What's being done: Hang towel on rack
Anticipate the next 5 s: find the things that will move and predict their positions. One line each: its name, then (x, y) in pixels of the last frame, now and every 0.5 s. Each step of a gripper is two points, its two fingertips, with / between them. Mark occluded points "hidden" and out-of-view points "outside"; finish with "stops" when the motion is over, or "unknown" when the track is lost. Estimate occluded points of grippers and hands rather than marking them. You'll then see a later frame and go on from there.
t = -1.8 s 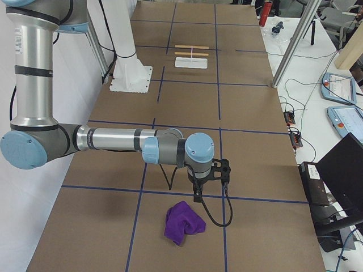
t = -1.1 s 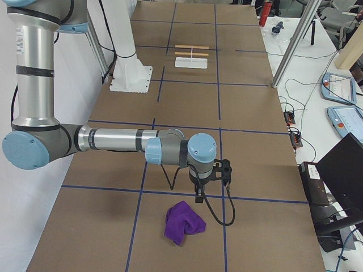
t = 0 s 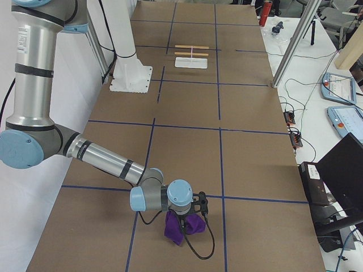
purple towel: (183, 222) (183, 222) (183, 222) (183, 222) (184, 221) (193, 210) (225, 171) (232, 122) (225, 85) (214, 71) (207, 62)
robot's left gripper: outside outside outside outside outside outside outside outside outside/(219, 1) (224, 10)/(224, 8) (220, 25)/(221, 21)
robot's right gripper: (180, 206)/(183, 226) (178, 211)/(180, 231) (176, 211)/(178, 231) (177, 216)/(179, 225) (178, 219)/(179, 220) (193, 205)/(193, 206) (222, 166)/(223, 167) (236, 109)/(236, 110) (223, 77)/(224, 78) (210, 62)/(210, 63) (204, 55)/(205, 55)

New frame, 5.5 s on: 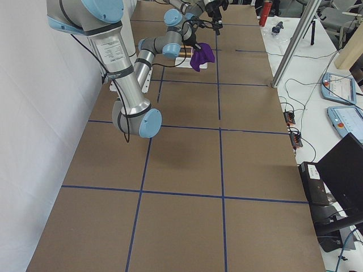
purple towel: (202, 56) (201, 55) (200, 53) (200, 53) (200, 53) (200, 53) (199, 54) (200, 54) (201, 56) (204, 52) (206, 48)
robot's left gripper: (218, 35)/(221, 29) (213, 43)/(215, 36) (209, 49)/(211, 43) (207, 52)/(209, 46) (205, 53)/(207, 47) (203, 54)/(205, 49) (203, 53)/(203, 52) (203, 51)/(203, 51) (204, 51)/(204, 51) (207, 45)/(207, 45) (211, 37)/(211, 37)
robot's right gripper: (198, 50)/(199, 50) (196, 48)/(197, 48) (196, 47)/(196, 47) (195, 46)/(196, 47) (195, 47)/(196, 48) (196, 48)/(196, 48) (195, 48)/(196, 48) (195, 48)/(196, 48) (192, 46)/(199, 51) (185, 48)/(195, 56) (187, 65)/(196, 74)

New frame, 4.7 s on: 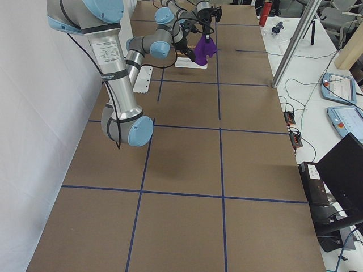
purple towel: (205, 49) (206, 47) (208, 45) (205, 45) (202, 44) (199, 45) (197, 46) (196, 47) hidden hidden (194, 52)
robot's left gripper: (208, 43)/(208, 43) (213, 34)/(213, 33) (213, 34)/(213, 34) (206, 37)/(206, 37) (201, 39)/(201, 39) (201, 36)/(201, 36) (200, 33)/(200, 33) (199, 36)/(201, 35) (198, 34)/(201, 34) (203, 29)/(205, 32) (210, 17)/(210, 21)
robot's right gripper: (184, 53)/(194, 61) (190, 72)/(199, 81) (199, 81)/(205, 92) (200, 85)/(206, 96) (200, 87)/(207, 98) (201, 87)/(207, 97) (201, 87)/(207, 98) (201, 87)/(208, 98) (202, 90)/(207, 101) (202, 98)/(206, 110) (198, 117)/(203, 129)

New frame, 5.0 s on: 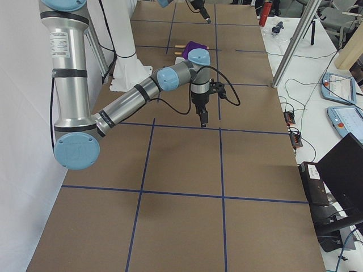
robot's left gripper: (209, 18)/(210, 22) (211, 5)/(210, 11) (204, 5)/(203, 11) outside/(204, 2) outside outside outside stops
robot's right gripper: (199, 114)/(203, 127) (195, 140)/(201, 155) (195, 149)/(200, 165) (196, 153)/(201, 171) (196, 167)/(197, 186) (196, 182)/(198, 203) (197, 183)/(198, 204) (197, 183)/(198, 204) (196, 184)/(198, 205) (196, 184)/(197, 205) (198, 174)/(196, 195)

